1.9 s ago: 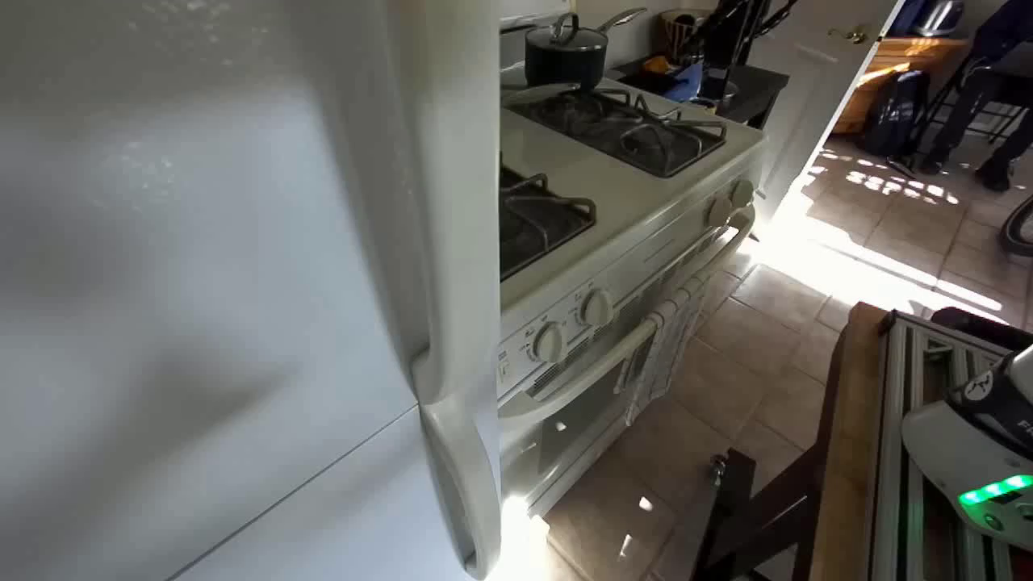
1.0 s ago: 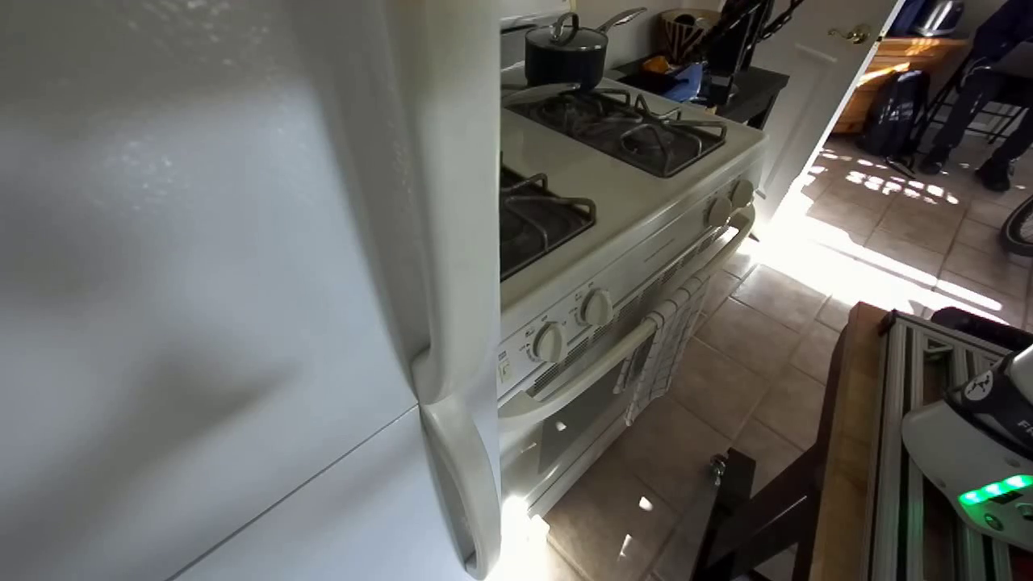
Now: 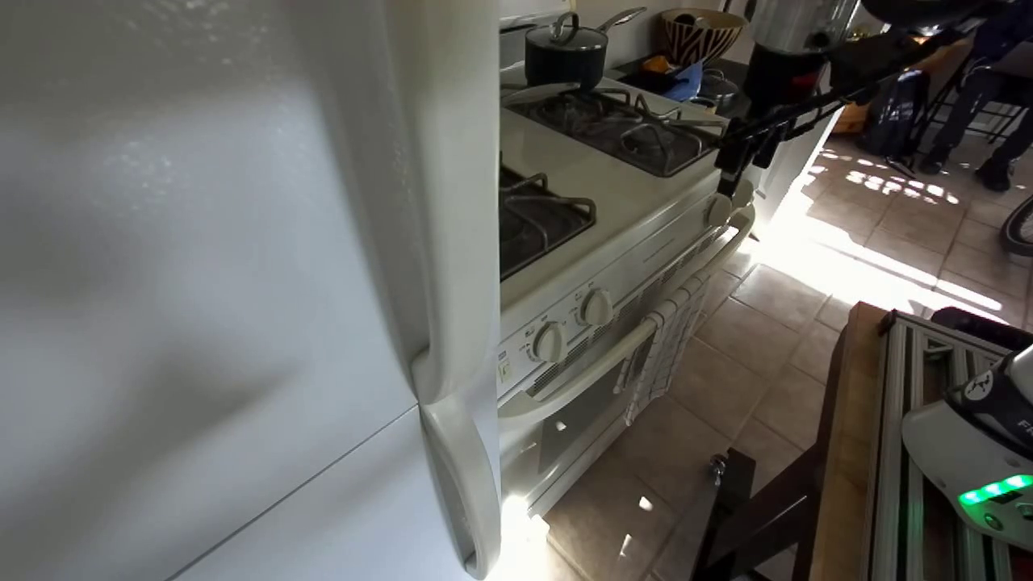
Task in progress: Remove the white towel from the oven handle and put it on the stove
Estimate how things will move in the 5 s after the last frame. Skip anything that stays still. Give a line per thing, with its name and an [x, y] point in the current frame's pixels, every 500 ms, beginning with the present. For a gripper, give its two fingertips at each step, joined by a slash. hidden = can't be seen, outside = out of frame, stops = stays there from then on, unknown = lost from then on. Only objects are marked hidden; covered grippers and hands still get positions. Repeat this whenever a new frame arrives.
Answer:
gripper: [758, 165]/[727, 192] [776, 193]/[739, 218] [752, 210]/[712, 226] [732, 240]/[692, 255] [725, 271]/[686, 288] [714, 295]/[674, 309] [700, 300]/[659, 312] [695, 299]/[657, 308] [690, 308]/[675, 312] [687, 311]/[687, 311] [687, 309]/[687, 309]

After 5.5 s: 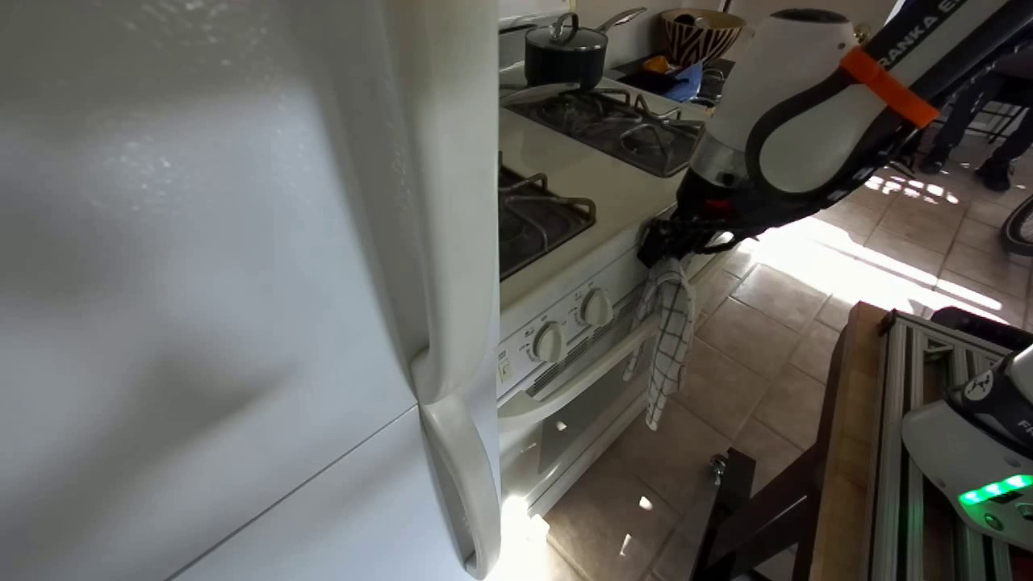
white checked towel: [667, 328] [666, 280] [667, 236] [676, 216] [673, 211] [650, 179] [631, 173] [617, 166] [613, 168] [612, 176] [613, 183]
gripper: [664, 269]/[664, 269] [660, 210]/[660, 210] [688, 151]/[688, 151] [709, 126]/[709, 126] [706, 123]/[706, 123] [669, 80]/[669, 80] [620, 76]/[620, 76] [592, 72]/[592, 72] [591, 70]/[591, 70] [597, 72]/[577, 69] [611, 47]/[565, 40]

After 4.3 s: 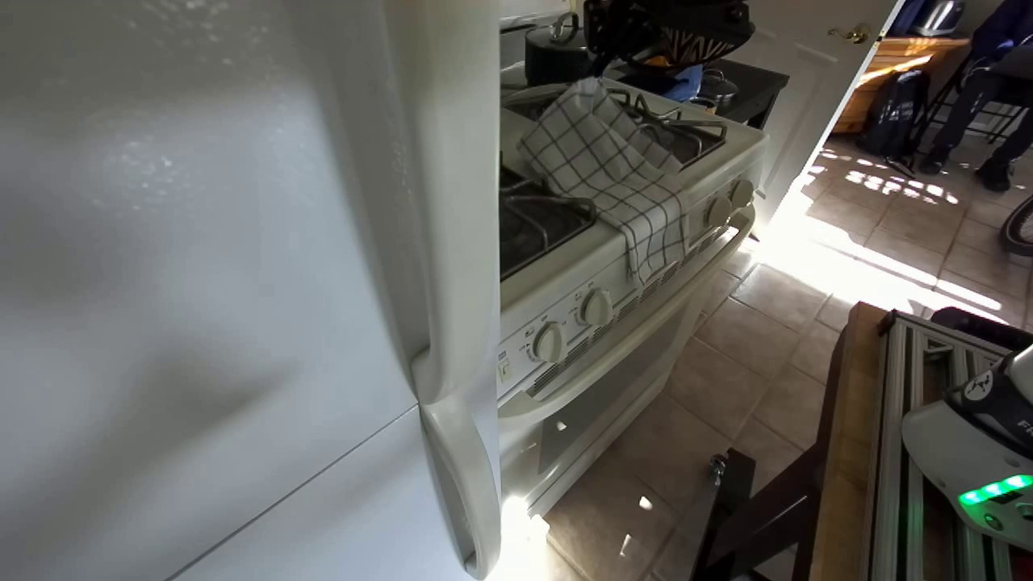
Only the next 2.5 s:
gripper: [592, 72]/[586, 71] [602, 64]/[568, 59] [621, 18]/[572, 10] outside stops

